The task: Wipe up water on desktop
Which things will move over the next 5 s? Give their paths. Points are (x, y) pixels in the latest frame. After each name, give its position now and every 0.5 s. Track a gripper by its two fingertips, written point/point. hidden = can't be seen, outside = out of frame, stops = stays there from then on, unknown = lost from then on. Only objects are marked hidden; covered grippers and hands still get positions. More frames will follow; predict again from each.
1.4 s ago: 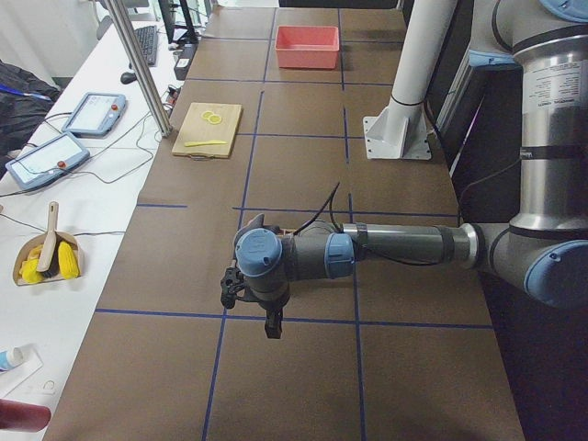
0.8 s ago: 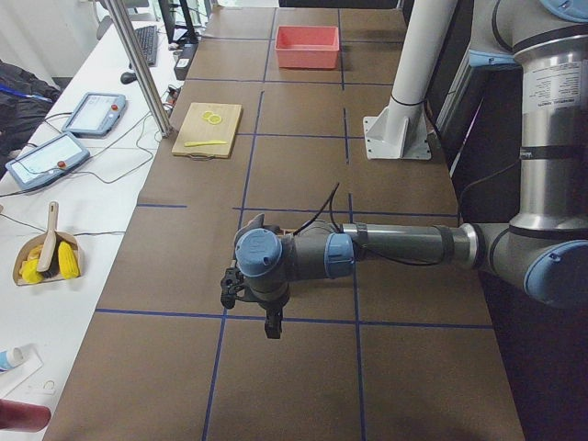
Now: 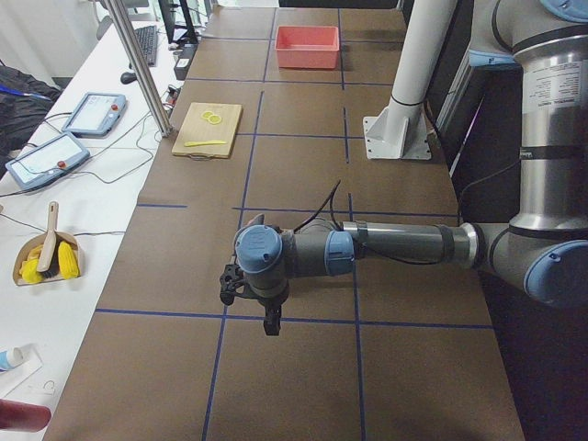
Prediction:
gray cloth with pink underside: (251, 237) (251, 238) (251, 239) (251, 240) (250, 242) (250, 243) (250, 243) (248, 228) (246, 209) (235, 155) (239, 142)
robot's left gripper: (277, 328)/(280, 293) (258, 294)/(264, 261) (259, 264)/(262, 232) (258, 255)/(259, 226) (256, 250)/(257, 223) (256, 247)/(257, 227) (256, 237)/(256, 233) (260, 229)/(260, 228) (252, 200)/(252, 199) (238, 144)/(238, 143) (242, 131)/(242, 131)
robot's right gripper: outside outside outside outside outside outside outside outside outside outside (276, 12)/(272, 7)

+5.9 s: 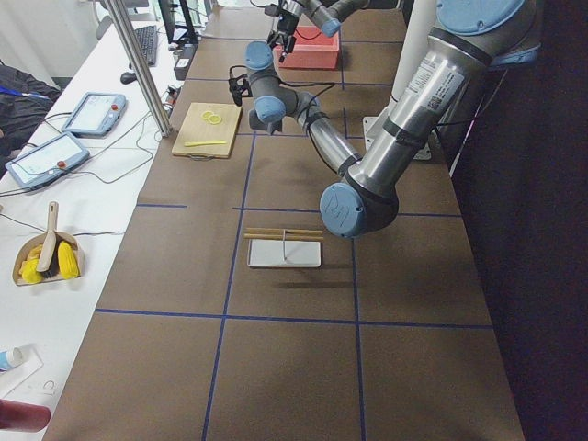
gray cloth with pink underside: (264, 118) (271, 111) (278, 107) (285, 104) (292, 101) (291, 101) (291, 103) (291, 105) (291, 107) (295, 98) (291, 84)
robot's left gripper: (265, 109)/(265, 108) (278, 99)/(278, 99) (286, 91)/(286, 91) (290, 88)/(290, 88) (290, 89)/(290, 89) (290, 90)/(290, 89) (290, 90)/(290, 89) (290, 91)/(290, 89) (290, 100)/(288, 79) (280, 101)/(277, 78) (251, 108)/(249, 83)
robot's right gripper: (278, 61)/(266, 57) (292, 82)/(279, 77) (299, 91)/(286, 85) (302, 94)/(288, 88) (301, 94)/(289, 89) (296, 95)/(292, 93) (294, 94)/(294, 94) (294, 94)/(294, 94) (295, 92)/(294, 92) (301, 77)/(301, 77) (300, 63)/(300, 62)

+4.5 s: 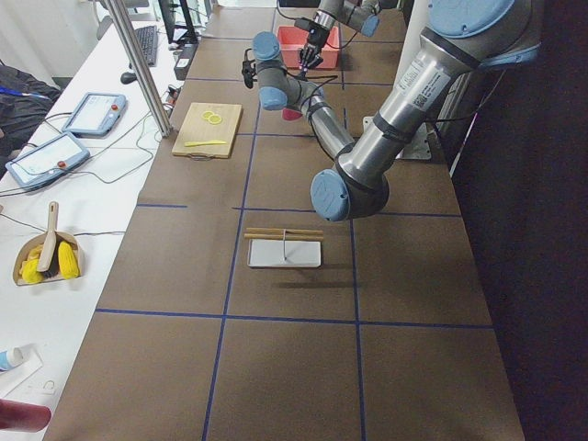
gray cloth with pink underside: (295, 97) (291, 83) (288, 73) (290, 71) (292, 69) (294, 76) (297, 89) (301, 96) (313, 110) (313, 116) (305, 110)
robot's left gripper: (279, 101)/(276, 78) (249, 109)/(248, 83) (217, 131)/(224, 108) (222, 159)/(233, 139) (222, 194)/(237, 176) (231, 212)/(246, 191) (233, 216)/(248, 194) (231, 219)/(245, 197) (228, 222)/(243, 200) (228, 223)/(243, 201) (235, 267)/(247, 240)
robot's right gripper: (301, 77)/(301, 76) (299, 62)/(299, 62) (291, 50)/(291, 49) (294, 44)/(293, 44) (296, 44)/(295, 44) (294, 60)/(294, 60) (298, 77)/(298, 77) (307, 98)/(307, 98) (321, 115)/(321, 115) (322, 118)/(322, 118) (296, 99)/(296, 99)

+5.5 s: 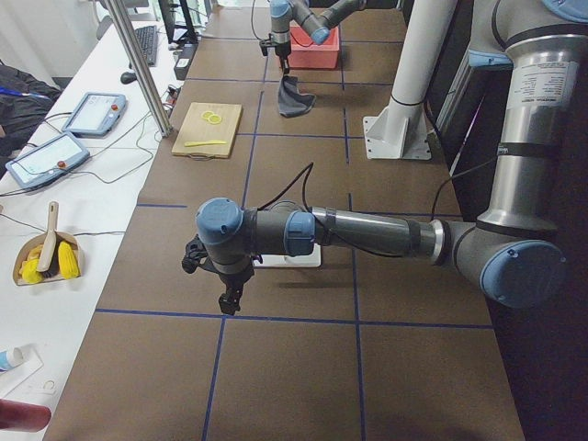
gray cloth with pink underside: (293, 99) (295, 99) (297, 99) (302, 99) (310, 100) (314, 90) (299, 42) (300, 35) (302, 29) (303, 22) (304, 30)
robot's left gripper: (237, 307)/(250, 275) (237, 310)/(250, 278) (236, 309)/(249, 277) (234, 308)/(247, 276) (234, 308)/(247, 276) (234, 308)/(247, 276) (235, 309)/(248, 277) (235, 310)/(249, 278) (236, 311)/(249, 279) (239, 320)/(251, 287) (241, 326)/(253, 293)
robot's right gripper: (287, 82)/(287, 82) (284, 73)/(284, 73) (297, 84)/(296, 84) (321, 96)/(321, 96) (331, 86)/(331, 86) (313, 52)/(313, 51) (303, 9)/(303, 9) outside (308, 2)/(308, 1) stops

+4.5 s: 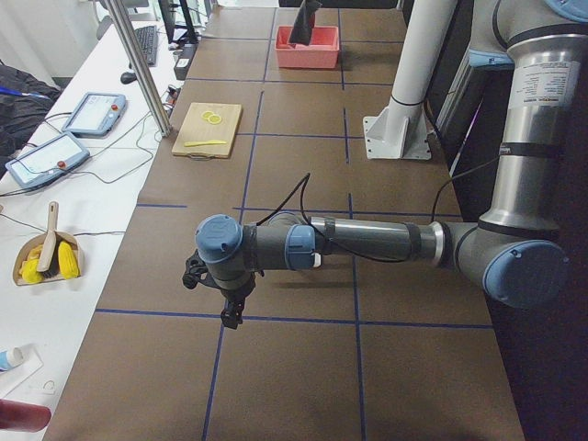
gray cloth with pink underside: (303, 22) (304, 31) (305, 39) (306, 46) stops
robot's left gripper: (239, 321)/(251, 287) (242, 327)/(253, 293) (243, 332)/(254, 298) (246, 335)/(255, 301) stops

